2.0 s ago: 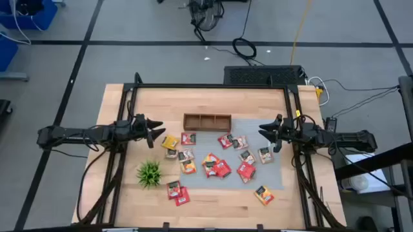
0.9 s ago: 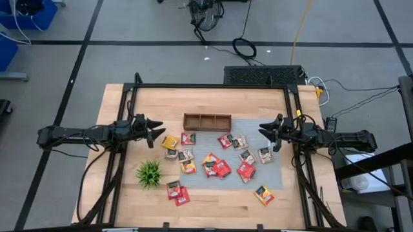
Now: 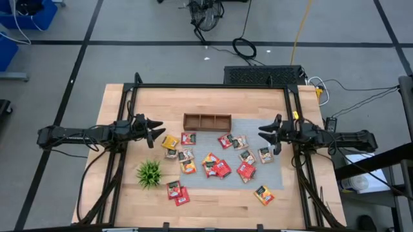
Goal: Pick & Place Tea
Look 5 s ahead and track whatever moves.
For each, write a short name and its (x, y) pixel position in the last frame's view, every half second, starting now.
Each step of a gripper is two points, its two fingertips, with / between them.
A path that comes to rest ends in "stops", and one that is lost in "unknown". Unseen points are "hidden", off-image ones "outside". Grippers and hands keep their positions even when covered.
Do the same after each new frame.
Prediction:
robot's right gripper: (260, 130)/(260, 126) (263, 139)/(261, 134) (269, 133)/(265, 123) (268, 117)/(266, 107) (257, 109)/(258, 99) (252, 122)/(253, 112) (258, 145)/(259, 133) (262, 152)/(262, 141) (259, 159)/(260, 148) (253, 167)/(253, 157) (251, 171)/(250, 162)

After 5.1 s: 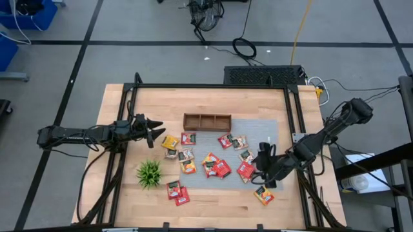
red tea packet: (246, 170) (246, 170) (246, 170) (245, 170) (243, 170) (243, 170) (244, 168) (249, 167) (248, 165) (245, 160) (242, 149)
robot's right gripper: (251, 173)/(250, 164) (252, 178)/(249, 171) (252, 175)/(249, 169) (252, 176)/(248, 171) (251, 176)/(249, 173) (250, 174)/(250, 174) (250, 169)/(250, 169) (251, 164)/(251, 164) (250, 162)/(250, 162) (249, 155)/(249, 155) (246, 146)/(246, 146)

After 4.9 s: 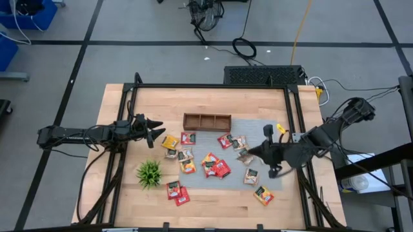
red tea packet: (243, 152) (237, 138) (244, 136) stops
robot's right gripper: (247, 149)/(247, 149) (239, 130)/(239, 130) (230, 113)/(230, 113) (228, 113)/(228, 113) (230, 113)/(231, 111) (237, 112)/(242, 108) (245, 109)/(246, 111) (250, 117)/(251, 121) (252, 125)/(254, 129) (249, 133)/(251, 137) (249, 138)/(252, 142)

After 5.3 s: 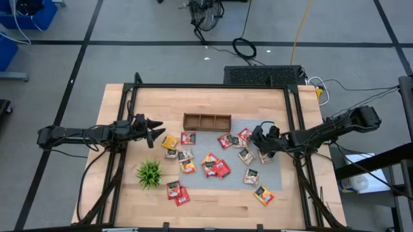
red tea packet: (247, 135) (246, 135) (246, 134) (245, 133) (243, 129) (241, 125) (243, 122) (244, 121) (239, 118) (231, 111) (225, 110)
robot's right gripper: (248, 136)/(251, 141) (246, 136)/(249, 140) (247, 137)/(248, 138) (247, 136)/(247, 136) (245, 129)/(245, 129) (245, 124)/(245, 124) (247, 121)/(247, 121) (250, 118)/(250, 118) (243, 114)/(243, 114) (234, 104)/(234, 104) (227, 106)/(227, 106)

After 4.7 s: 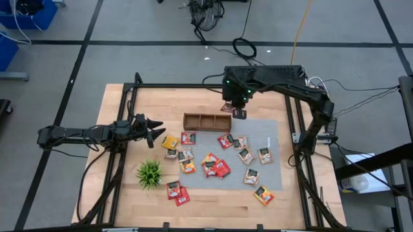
red tea packet: (228, 108) (223, 111) (222, 114) (222, 116) stops
robot's right gripper: (231, 104)/(231, 104) (225, 107)/(225, 107) (224, 111)/(224, 111) (224, 114)/(224, 114) (225, 113)/(225, 112) (227, 109)/(226, 102) (227, 103)/(228, 95) (228, 119)/(229, 110) (226, 137)/(226, 128) (224, 167)/(223, 157) (225, 179)/(224, 170)

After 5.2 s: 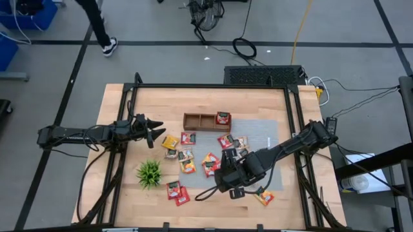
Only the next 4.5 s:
robot's right gripper: (224, 178)/(222, 169) (221, 180)/(220, 171) (223, 179)/(221, 170) (222, 181)/(220, 173) (221, 176)/(219, 169) (220, 177)/(218, 171) (218, 178)/(218, 177) (219, 177)/(219, 177) (219, 178)/(219, 174) (215, 172)/(220, 167)

